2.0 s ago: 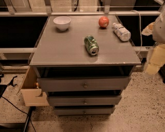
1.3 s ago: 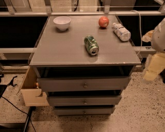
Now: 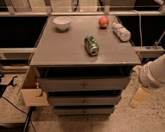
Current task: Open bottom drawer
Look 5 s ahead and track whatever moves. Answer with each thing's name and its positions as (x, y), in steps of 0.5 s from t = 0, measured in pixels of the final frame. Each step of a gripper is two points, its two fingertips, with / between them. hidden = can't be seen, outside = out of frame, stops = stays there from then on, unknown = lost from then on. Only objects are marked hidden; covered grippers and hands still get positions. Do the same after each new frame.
robot gripper with yellow fingers: (133, 69)/(131, 106) (128, 80)/(126, 116) (123, 92)/(120, 126) (119, 100)/(116, 131) (117, 101)/(114, 131) (115, 103)/(111, 130) (115, 104)/(110, 129) (111, 106)/(108, 131) (108, 111)/(106, 131) (106, 113)/(106, 131) (104, 114)/(104, 131)

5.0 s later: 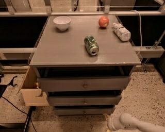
robot gripper with yellow fingers: (104, 114)/(104, 131) (103, 113)/(104, 131) (102, 112)/(102, 131) (101, 108)/(101, 131) (101, 105)/(101, 127) (103, 105)/(101, 125) (104, 105)/(100, 122) (104, 106)/(100, 123) (103, 106)/(100, 123) (104, 107)/(100, 126) (104, 108)/(101, 128)

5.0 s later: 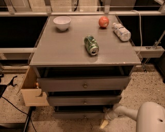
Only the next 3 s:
grey drawer with knob: (84, 112) (84, 113) (84, 114) (84, 115) (84, 115) (84, 116) (84, 117)
robot gripper with yellow fingers: (104, 108)/(101, 128) (104, 109)/(101, 130) (104, 110)/(102, 131) (104, 112)/(102, 131) (105, 114)/(103, 131) (105, 115)/(105, 131) (106, 117)/(106, 131)

